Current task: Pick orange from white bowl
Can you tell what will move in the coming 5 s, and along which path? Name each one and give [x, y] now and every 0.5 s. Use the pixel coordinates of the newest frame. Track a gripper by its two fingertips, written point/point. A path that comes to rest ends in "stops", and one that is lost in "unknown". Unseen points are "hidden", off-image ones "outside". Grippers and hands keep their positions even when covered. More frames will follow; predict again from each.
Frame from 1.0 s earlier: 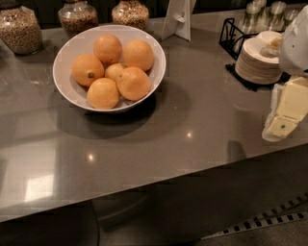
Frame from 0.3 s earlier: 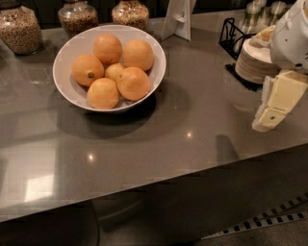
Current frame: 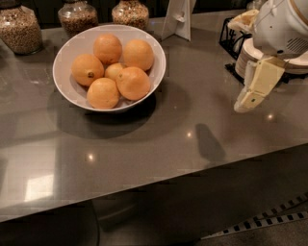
robot gripper: [230, 25]/[238, 109] [196, 9]/[213, 92] [159, 0]/[186, 79] [157, 0]/[184, 78] [146, 0]/[179, 74] [133, 8]/[170, 67] [130, 26]/[155, 59] [127, 31]/[151, 61] [125, 34]/[151, 65] [124, 38]/[150, 68] [123, 43]/[148, 72]

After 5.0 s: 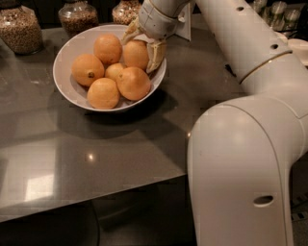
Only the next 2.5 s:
orange: [139, 55] [138, 55] [137, 55] [136, 50] [136, 45] [135, 42]
robot gripper: [123, 43]/[148, 72] [122, 45]/[147, 72] [121, 47]/[146, 72] [120, 41]/[145, 67] [120, 36]/[145, 63] [120, 32]/[144, 61]

